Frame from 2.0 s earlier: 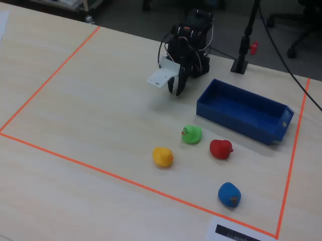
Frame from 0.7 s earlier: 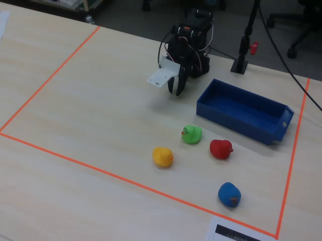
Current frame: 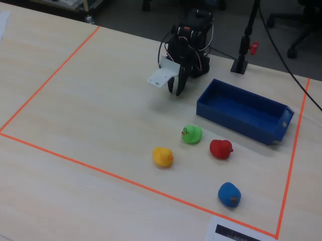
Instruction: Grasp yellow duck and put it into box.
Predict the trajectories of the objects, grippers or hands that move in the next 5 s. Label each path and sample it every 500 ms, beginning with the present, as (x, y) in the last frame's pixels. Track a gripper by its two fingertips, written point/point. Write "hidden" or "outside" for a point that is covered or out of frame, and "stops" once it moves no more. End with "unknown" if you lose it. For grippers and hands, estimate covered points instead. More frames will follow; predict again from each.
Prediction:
gripper: (172, 94)/(175, 96) (172, 94)/(175, 96) (172, 94)/(175, 96) (172, 94)/(175, 96) (172, 94)/(175, 96) (172, 94)/(175, 96) (173, 95)/(180, 98) (171, 94)/(176, 96) (154, 89)/(177, 101) (157, 124)/(180, 136) (152, 137)/(178, 147)

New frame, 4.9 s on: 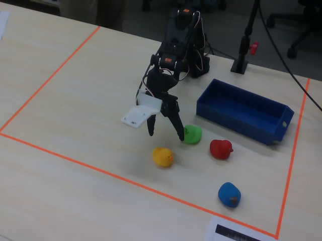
yellow rubber duck: (163, 157) (163, 157) (163, 157) (164, 157) (162, 159) (157, 158) (160, 137) (168, 105) (184, 82) (208, 77) (228, 81)
gripper: (153, 135)/(178, 147) (151, 143)/(179, 152) (151, 150)/(177, 159) (151, 153)/(177, 163) (155, 156)/(166, 160) (152, 155)/(153, 155) (139, 133)/(140, 133) (147, 100)/(148, 101) (175, 76)/(176, 76) (197, 75)/(198, 75) (219, 79)/(220, 79)

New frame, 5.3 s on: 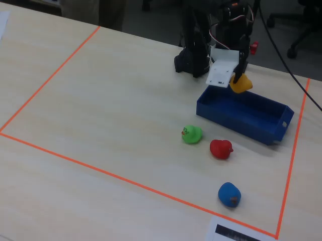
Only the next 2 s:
yellow rubber duck: (241, 83) (238, 101) (233, 111) (233, 115) (233, 116)
gripper: (230, 83)/(231, 84) (235, 93)/(237, 93) (225, 87)/(235, 88) (174, 68)/(174, 68) (175, 95)/(175, 95)

